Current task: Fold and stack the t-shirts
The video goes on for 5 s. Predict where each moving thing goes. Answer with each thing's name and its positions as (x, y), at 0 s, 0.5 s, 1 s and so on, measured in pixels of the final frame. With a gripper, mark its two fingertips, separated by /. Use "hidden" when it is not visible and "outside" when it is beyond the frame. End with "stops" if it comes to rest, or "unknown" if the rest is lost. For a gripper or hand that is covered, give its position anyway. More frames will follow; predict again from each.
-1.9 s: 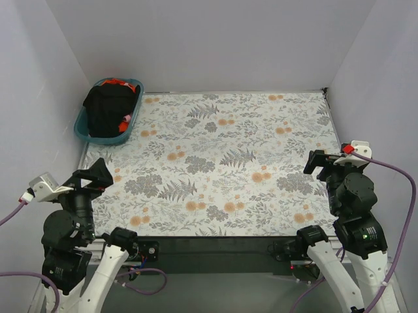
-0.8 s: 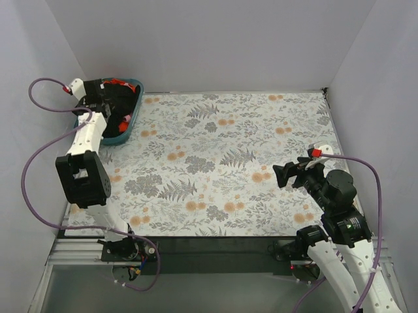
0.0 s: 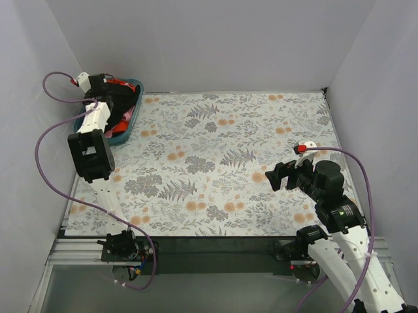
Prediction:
black t-shirt: (110, 105) (140, 116) (201, 140) (238, 155) (238, 155) (239, 154) (252, 158) (256, 160) (256, 160) (256, 160) (237, 168)
robot's left gripper: (104, 103)/(105, 101) (110, 56)/(112, 55) (208, 112)/(222, 115) (189, 141)/(204, 135) (164, 135)/(177, 124) (170, 129)/(172, 127) (157, 151)/(158, 150) (157, 154)/(169, 142) (172, 129)/(183, 120) (178, 133)/(179, 132) (146, 161)/(148, 160)
robot's right gripper: (266, 172)/(286, 164) (266, 168)/(286, 159) (271, 163)/(292, 155) (263, 167)/(283, 165) (264, 172)/(283, 175) (272, 175)/(282, 179) (304, 173)/(304, 173) (275, 157)/(292, 161) (249, 172)/(265, 168) (250, 185)/(265, 181) (258, 196)/(275, 194)

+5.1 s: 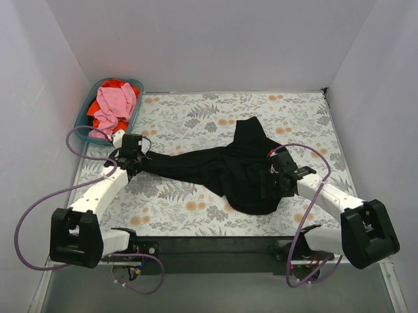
black t-shirt: (232, 170) (232, 170) (232, 170) (232, 170) (232, 170) (232, 170) (232, 170) (232, 170) (212, 179) stops
robot's left gripper: (144, 163)/(145, 162) (133, 165)/(144, 155) (139, 183)/(150, 172) (143, 181)/(153, 170) (146, 172)/(149, 168) (140, 166)/(142, 165) (139, 164)/(141, 163) (139, 164)/(140, 163) (129, 159)/(131, 158) (132, 169)/(133, 168) (133, 173)/(134, 172)
robot's right gripper: (262, 196)/(278, 195) (265, 189)/(281, 188) (256, 184)/(272, 182) (256, 187)/(272, 184) (256, 186)/(272, 184) (258, 159)/(273, 159) (261, 125)/(270, 126) (261, 130)/(261, 130) (233, 168)/(235, 167) (247, 154)/(258, 151) (232, 157)/(243, 153)

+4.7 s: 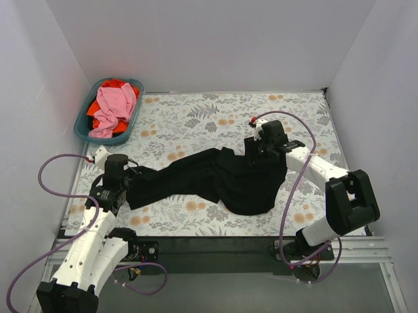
black t-shirt: (211, 180) (211, 180) (211, 180) (211, 180) (211, 180) (211, 180) (211, 180) (211, 180) (212, 179) (217, 158) (223, 122)
robot's left gripper: (133, 172)/(134, 170) (133, 172)/(134, 171) (133, 172)/(134, 170) (133, 171)/(134, 170) (133, 171)/(134, 170) (133, 170)/(134, 169) (133, 170)/(134, 169) (133, 170)/(134, 169) (133, 171)/(134, 169) (131, 132)/(132, 131) (108, 48)/(110, 47)
robot's right gripper: (244, 161)/(254, 158) (224, 150)/(234, 145) (221, 153)/(229, 148) (225, 155)/(232, 150) (223, 157)/(228, 153) (225, 156)/(226, 155) (222, 161)/(225, 159) (224, 160)/(228, 157) (225, 157)/(225, 157) (268, 103)/(268, 103) (327, 46)/(327, 46)

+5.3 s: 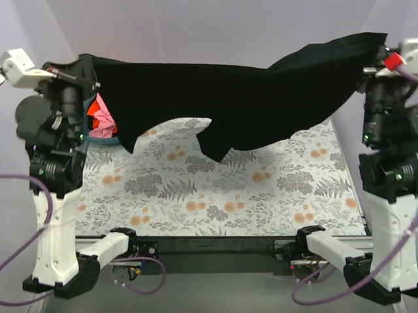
black t-shirt: (226, 97) (225, 131) (224, 165) (225, 168) (225, 163) (224, 165) (224, 169) (223, 170) (223, 171) stops
robot's left gripper: (85, 55)/(86, 53) (55, 48)/(57, 47) (141, 85)/(142, 84) (153, 117)/(154, 116) (151, 112)/(152, 112) (149, 110)/(151, 109) (147, 120)/(148, 120) (147, 134)/(148, 133) (146, 137)/(147, 136) (145, 141)/(146, 140) (142, 141)/(145, 139)
robot's right gripper: (380, 42)/(380, 42) (417, 13)/(417, 13) (316, 33)/(316, 33) (296, 80)/(296, 80) (297, 96)/(297, 96) (306, 95)/(306, 95) (302, 125)/(302, 125) (301, 142)/(301, 142) (297, 156)/(297, 156) (292, 164)/(292, 164) (288, 165)/(288, 165)

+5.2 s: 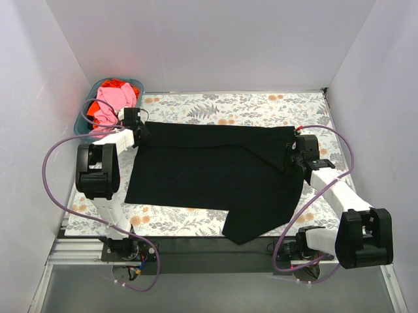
robot's left gripper: (139, 142)/(146, 137) (147, 131)/(157, 125) (147, 148)/(154, 143) (135, 161)/(148, 152) (143, 148)/(156, 140) (143, 143)/(157, 135) (140, 146)/(155, 138) (139, 156)/(154, 148) (140, 156)/(154, 148) (142, 157)/(157, 149) (184, 158)/(198, 153)
robot's right gripper: (281, 165)/(289, 167) (276, 153)/(290, 155) (278, 165)/(291, 168) (279, 158)/(291, 160) (270, 154)/(281, 153) (271, 157)/(276, 156) (267, 157)/(267, 157) (251, 181)/(256, 179) (247, 165)/(259, 160) (227, 173)/(236, 167) (267, 158)/(279, 157)

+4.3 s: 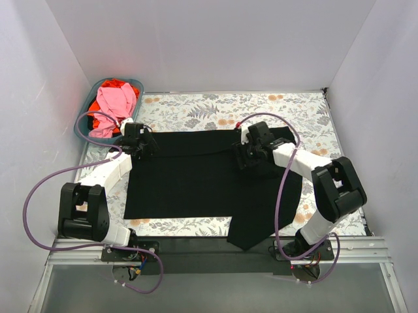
robot's left gripper: (141, 157)/(155, 148) (163, 158)/(178, 152) (213, 158)/(228, 154) (232, 164)/(242, 163) (241, 169)/(242, 169) (240, 169)/(241, 169) (229, 176)/(243, 171) (168, 133)/(179, 126) (146, 141)/(156, 137) (144, 144)/(152, 141) (145, 139)/(156, 135)
robot's right gripper: (235, 166)/(245, 161) (243, 166)/(254, 161) (277, 165)/(288, 168) (271, 169)/(280, 171) (275, 170)/(275, 170) (283, 166)/(283, 166) (278, 173)/(289, 176) (287, 132)/(296, 135) (284, 127)/(290, 130) (289, 129)/(289, 129) (295, 126)/(296, 126)

